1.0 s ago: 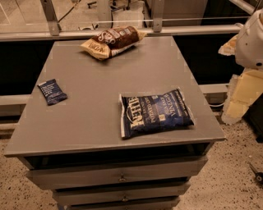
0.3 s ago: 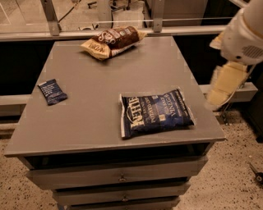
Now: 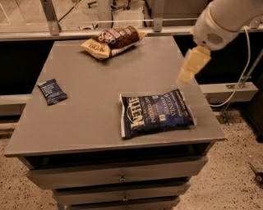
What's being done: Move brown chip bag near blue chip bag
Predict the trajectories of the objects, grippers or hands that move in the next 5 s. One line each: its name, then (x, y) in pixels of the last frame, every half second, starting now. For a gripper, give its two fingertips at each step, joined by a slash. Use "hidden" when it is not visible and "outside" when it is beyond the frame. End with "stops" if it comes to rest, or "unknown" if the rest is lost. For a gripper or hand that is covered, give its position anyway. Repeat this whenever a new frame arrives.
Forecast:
brown chip bag: (113, 42) (113, 42) (113, 42) (113, 42) (113, 42) (113, 42) (114, 40) (115, 39) (117, 36) (129, 30) (138, 25)
robot gripper: (181, 83)/(192, 32) (162, 65)/(179, 25) (160, 64)/(178, 25) (133, 53)/(152, 20) (115, 49)/(133, 20) (106, 49)/(123, 23) (106, 50)/(119, 28) (108, 46)/(116, 32) (112, 35)/(117, 28) (121, 24)/(126, 18) (129, 14)/(134, 10)

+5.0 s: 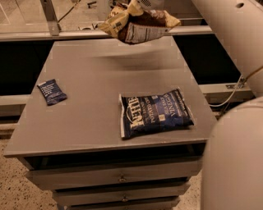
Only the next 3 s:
brown chip bag: (138, 25) (138, 48) (138, 63) (139, 70) (143, 71) (144, 73) (145, 75)
robot gripper: (129, 14)/(134, 10) (128, 36)/(132, 32) (127, 53)/(132, 49) (128, 63)/(133, 57) (131, 62)/(137, 57) (127, 67)/(142, 52) (123, 72)/(146, 48)

